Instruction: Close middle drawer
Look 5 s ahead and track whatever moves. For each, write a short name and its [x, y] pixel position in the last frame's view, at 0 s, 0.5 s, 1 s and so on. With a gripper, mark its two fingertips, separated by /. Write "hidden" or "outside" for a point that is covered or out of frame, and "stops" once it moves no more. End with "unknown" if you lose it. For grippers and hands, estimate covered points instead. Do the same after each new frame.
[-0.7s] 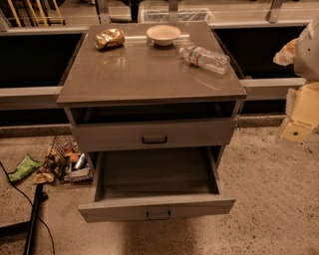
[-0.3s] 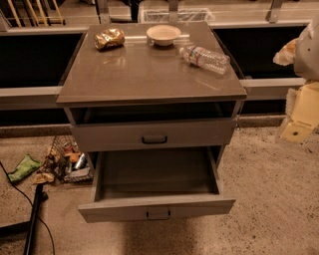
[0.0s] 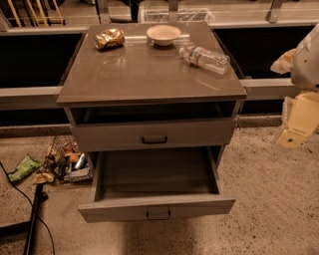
robot gripper: [272, 69]/[276, 146] [242, 112]/[243, 181] [223, 139]/[221, 201] [213, 156]/[209, 213] [209, 169]/[207, 222] [204, 192]/[202, 222] [198, 215]/[198, 223] [197, 216]/[197, 220] [196, 213]/[197, 217] [196, 213]/[197, 217] [196, 205]/[193, 224]

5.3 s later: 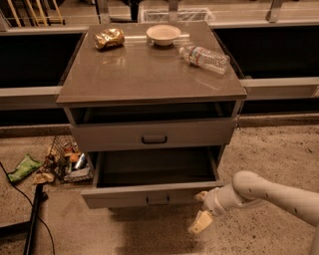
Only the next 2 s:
gray drawer with black handle: [156, 173] [156, 164] [156, 160] [156, 159] [156, 157]
robot gripper: [195, 197]/[190, 231] [187, 189]/[184, 215] [184, 188]/[184, 193] [186, 179]/[185, 189] [188, 168]/[185, 195]

